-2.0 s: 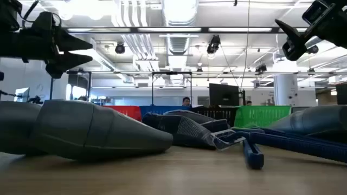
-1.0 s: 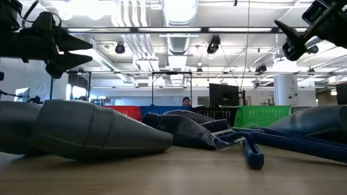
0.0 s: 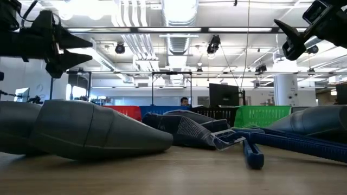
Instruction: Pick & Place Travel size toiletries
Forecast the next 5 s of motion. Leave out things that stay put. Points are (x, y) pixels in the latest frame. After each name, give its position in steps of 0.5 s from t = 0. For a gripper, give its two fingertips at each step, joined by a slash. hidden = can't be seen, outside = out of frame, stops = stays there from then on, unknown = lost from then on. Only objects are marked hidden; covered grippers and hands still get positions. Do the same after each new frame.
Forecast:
gray tapered bottle: (313, 125) (313, 125) (313, 125) (311, 125) (306, 125) stops
robot's left gripper: (90, 57)/(91, 44) (91, 54)/(90, 35) (91, 58)/(92, 40) (91, 61)/(92, 43) (90, 65)/(92, 48) stops
robot's right gripper: outside/(272, 23) (278, 4)/(264, 34) outside/(270, 14) (293, 51)/(311, 78) (315, 115)/(338, 121) (320, 150)/(340, 145) (337, 143)/(344, 141) (212, 70)/(220, 74) (196, 99)/(208, 105) (236, 78)/(256, 84) (339, 76)/outside

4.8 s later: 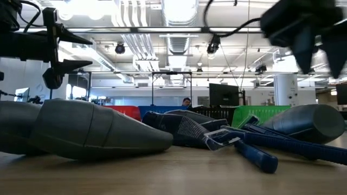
small green container: hidden hidden hidden hidden hidden (253, 67) (213, 83) hidden hidden hidden hidden
robot's left gripper: (90, 66)/(92, 49) (90, 62)/(89, 40) (90, 67)/(89, 45) (90, 67)/(89, 45) (90, 67)/(89, 45) (90, 68)/(90, 46) (90, 69)/(90, 47) stops
robot's right gripper: (311, 74)/(343, 78) (336, 75)/outside outside outside outside (222, 71)/(230, 76) (203, 95)/(215, 100) (224, 70)/(245, 80) outside outside (337, 81)/outside

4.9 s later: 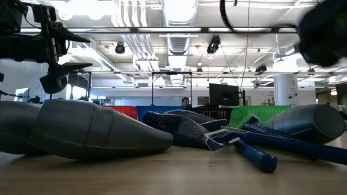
gray tapered bottle: (30, 128) (30, 128) (30, 128) (30, 128) (30, 128) (30, 128) (33, 129) (37, 131) (47, 125) (76, 91) (106, 57)
gray tapered bottle: (98, 131) (98, 131) (98, 131) (98, 131) (98, 131) (98, 131) (109, 131) (128, 131) (143, 131) stops
robot's left gripper: (90, 70)/(90, 49) (90, 70)/(90, 49) (90, 70)/(90, 49) (90, 69)/(90, 48) (82, 73)/(83, 50) (69, 85)/(77, 65) (57, 111)/(84, 91) (5, 144)/(43, 149) outside/(15, 175) (35, 145)/(56, 150) (103, 71)/(121, 66)
robot's right gripper: outside (213, 76)/(220, 81) (196, 95)/(209, 100) (209, 76)/(227, 87) (271, 79)/(290, 87) (295, 74)/(326, 81) (299, 73)/(314, 82) (305, 80)/(314, 88) (301, 79)/(309, 87) (300, 79)/(309, 87) (296, 78)/(304, 86)

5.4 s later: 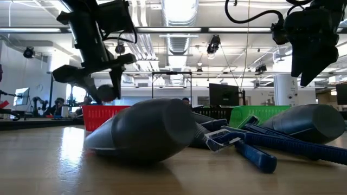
gray tapered bottle: (107, 93) (108, 122) (108, 122) (108, 122) (108, 122) (108, 122) hidden hidden (108, 123) stops
gray tapered bottle: (142, 132) (143, 131) (142, 131) (142, 131) (143, 131) (141, 131) (134, 129) (119, 105) (108, 91) (107, 109) (107, 115)
robot's left gripper: (103, 103)/(121, 98) (120, 69)/(145, 50) (119, 60)/(140, 6) (183, 75)/(170, 67) (175, 93)/(138, 84) (167, 148)/(119, 158) (148, 157)/(124, 162) (126, 53)/(143, 47) (112, 96)/(127, 93) (119, 88)/(139, 83) (129, 21)/outside
robot's right gripper: (294, 77)/(303, 86) (299, 77)/(305, 86) (285, 65)/(283, 79) (286, 61)/(280, 78) (292, 67)/(287, 82) (291, 68)/(285, 81) (289, 69)/(284, 81) (278, 62)/(280, 75) (274, 62)/(279, 75) (280, 65)/(283, 77) (299, 67)/(304, 88)

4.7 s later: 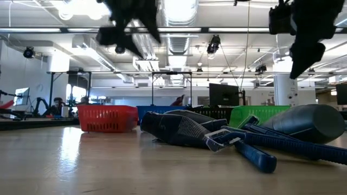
gray tapered bottle: (190, 122) (190, 122) (190, 122) (190, 122) (190, 122) (194, 105) (182, 73) (127, 85) (93, 93) (100, 94) (112, 98)
robot's left gripper: (144, 58)/(161, 44) (113, 34)/(126, 6) (170, 66)/(167, 58) (193, 105)/(188, 104) (188, 131)/(181, 131) (188, 134)/(184, 133) (171, 83)/(180, 77) (96, 91)/(114, 89) (89, 100)/(106, 99) (95, 107)/(113, 105) (101, 100)/(120, 98)
robot's right gripper: (295, 63)/(293, 79) (295, 79)/(305, 95) (298, 68)/(310, 81) (283, 70)/(293, 77) (273, 71)/(284, 77) (273, 71)/(283, 77) (274, 72)/(282, 77) (259, 72)/(269, 77) (253, 72)/(264, 78) stops

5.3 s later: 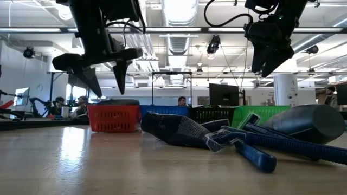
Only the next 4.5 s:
gray tapered bottle: (304, 125) (304, 125) (304, 125) (304, 125) (304, 125) (304, 125) (295, 99) (287, 73) (239, 36) (187, 8)
robot's left gripper: (103, 96)/(124, 93) (121, 64)/(141, 58) (142, 57)/(144, 47) (168, 70)/(173, 56) (161, 54)/(172, 26) (101, 59)/(85, 43) (90, 75)/(71, 66) (96, 54)/(79, 22) (123, 21)/outside (120, 21)/outside
robot's right gripper: (253, 72)/(263, 77) (256, 73)/(266, 78) (261, 67)/(273, 78) (297, 58)/(315, 75) (309, 75)/(330, 97) (270, 100)/(310, 120) (295, 140)/(322, 144) (308, 118)/(310, 123) (236, 26)/(245, 47) outside/(190, 19)

